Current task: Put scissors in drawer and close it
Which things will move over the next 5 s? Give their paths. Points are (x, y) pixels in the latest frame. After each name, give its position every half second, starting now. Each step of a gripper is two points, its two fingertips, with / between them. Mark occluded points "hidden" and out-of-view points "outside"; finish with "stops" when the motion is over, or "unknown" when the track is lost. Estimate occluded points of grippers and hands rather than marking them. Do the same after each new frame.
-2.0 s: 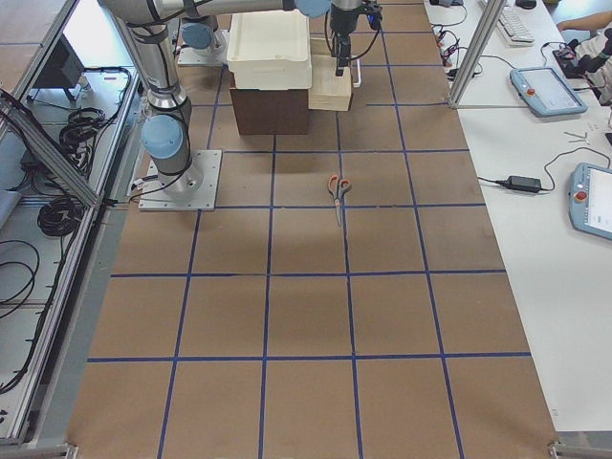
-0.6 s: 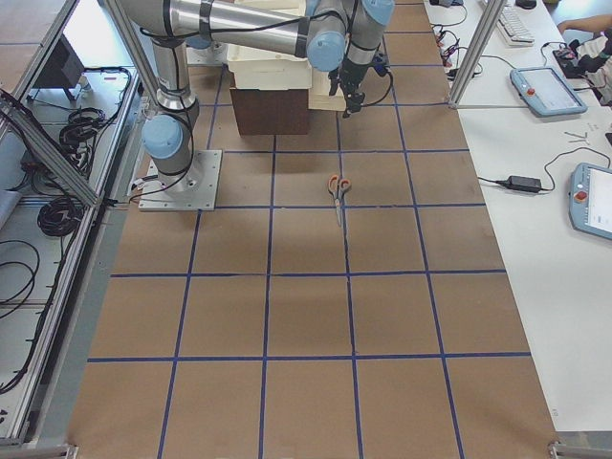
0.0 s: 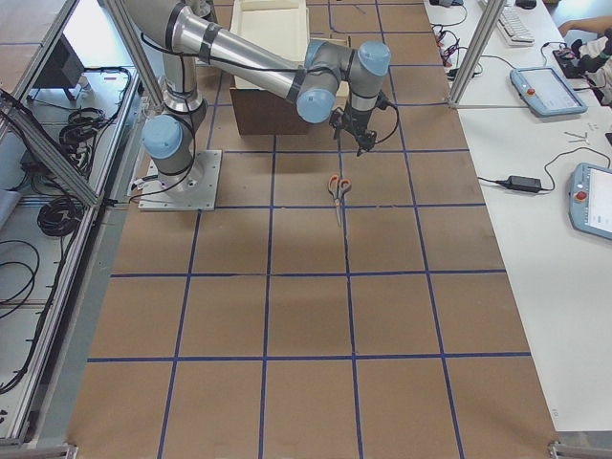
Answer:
orange-handled scissors: (338, 196) (338, 196) (339, 196) (340, 198) (342, 199) (350, 183) (360, 159) (356, 98) (346, 73) (336, 57) (335, 58)
robot's right gripper: (337, 139)/(358, 155) (335, 164)/(360, 173) (330, 188)/(356, 191) (329, 198)/(353, 197) (335, 198)/(347, 198) (347, 194)/(356, 193) (355, 153)/(365, 152) (354, 98)/(364, 99) (340, 61)/(349, 62) (334, 57)/(342, 58) (330, 59)/(339, 60)

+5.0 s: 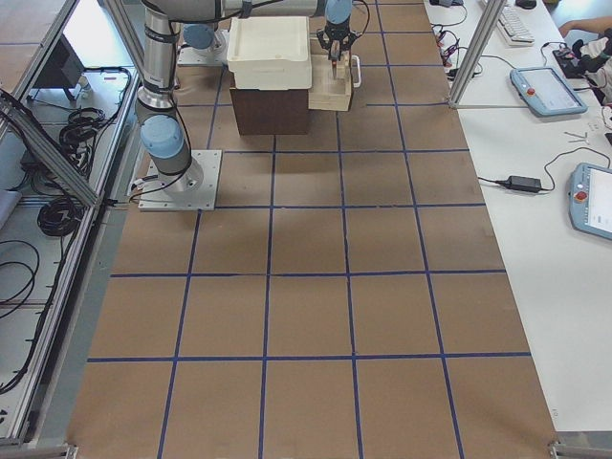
orange-handled scissors: (335, 58) (333, 65) (331, 72) (331, 74) (330, 74) (330, 74) (330, 74) (330, 74) (330, 74) (328, 73) (325, 73)
robot's left gripper: outside/(337, 2) outside outside outside/(349, 3) (355, 3)/(360, 10) (362, 19)/(368, 26) (359, 35)/(365, 42) (351, 39)/(358, 47) (348, 38)/(355, 47) (345, 35)/(352, 44) (341, 35)/(347, 43)
robot's right gripper: (330, 59)/(339, 60) (329, 65)/(337, 66) (327, 71)/(336, 72) (326, 75)/(334, 76) (324, 62)/(344, 65) (332, 57)/(355, 64) (322, 50)/(342, 65) (326, 51)/(334, 70) (331, 60)/(334, 80) stops

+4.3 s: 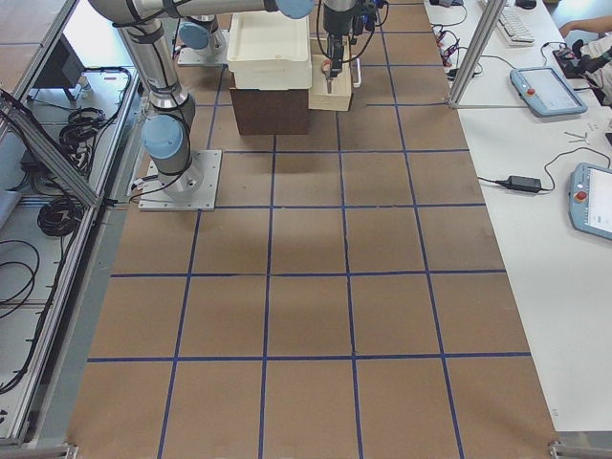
orange-handled scissors: (330, 74) (326, 73) (323, 72) (319, 72) (315, 72) hidden hidden hidden hidden hidden hidden
wooden drawer with white handle: (332, 74) (328, 73) (325, 73) (322, 73) (317, 73) (311, 73) (306, 73) (300, 73) (297, 73) stops
robot's left gripper: (347, 36)/(354, 44) (343, 34)/(349, 43) (337, 35)/(344, 44) (332, 36)/(339, 45) (329, 34)/(335, 44) (324, 35)/(331, 44) (319, 37)/(326, 48) (314, 38)/(320, 49) (311, 38)/(317, 49) stops

